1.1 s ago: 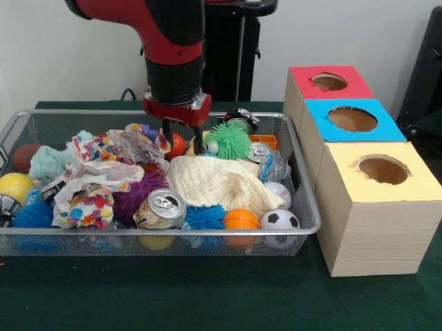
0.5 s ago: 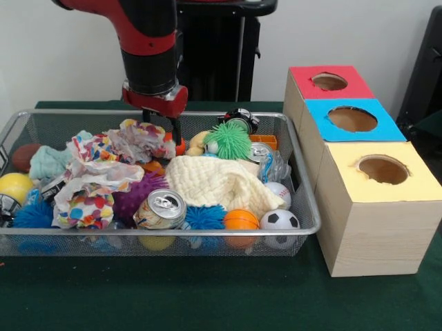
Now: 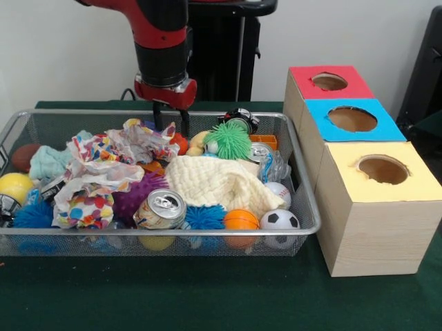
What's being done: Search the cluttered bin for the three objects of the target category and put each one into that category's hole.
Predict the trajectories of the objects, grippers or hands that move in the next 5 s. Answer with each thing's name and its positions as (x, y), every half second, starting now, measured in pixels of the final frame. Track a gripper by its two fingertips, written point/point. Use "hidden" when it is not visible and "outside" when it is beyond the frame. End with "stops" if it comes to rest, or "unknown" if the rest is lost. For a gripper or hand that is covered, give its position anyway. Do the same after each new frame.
gripper: (180, 136)/(160, 131) (185, 132)/(166, 127) (188, 137)/(169, 132) (195, 145)/(177, 141) (197, 146)/(178, 142) (201, 146)/(182, 141) (212, 147)/(193, 142) (218, 149)/(199, 144) (216, 156)/(198, 151) (205, 158)/(204, 157) (205, 157)/(205, 157)

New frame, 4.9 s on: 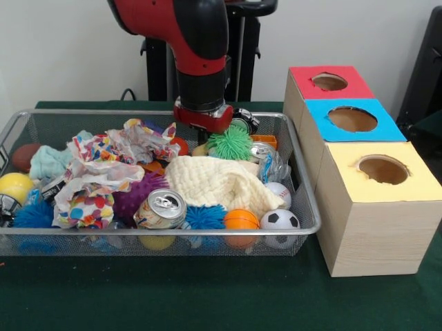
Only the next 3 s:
yellow plush duck: (202, 151) (201, 129) (200, 90) (193, 83) (201, 77) (202, 78) (196, 83)
green spiky puffer ball: (230, 144) (231, 139) (206, 125) (200, 120) (205, 112) (211, 110) (206, 111)
crushed black can: (240, 123) (245, 121) (238, 126) (228, 136) (224, 146) stops
gripper: (205, 157)/(205, 157) (203, 126)/(202, 126) (199, 86)/(199, 86) (193, 79)/(192, 79) (203, 73)/(202, 72) (203, 73)/(202, 73) (196, 83)/(195, 82)

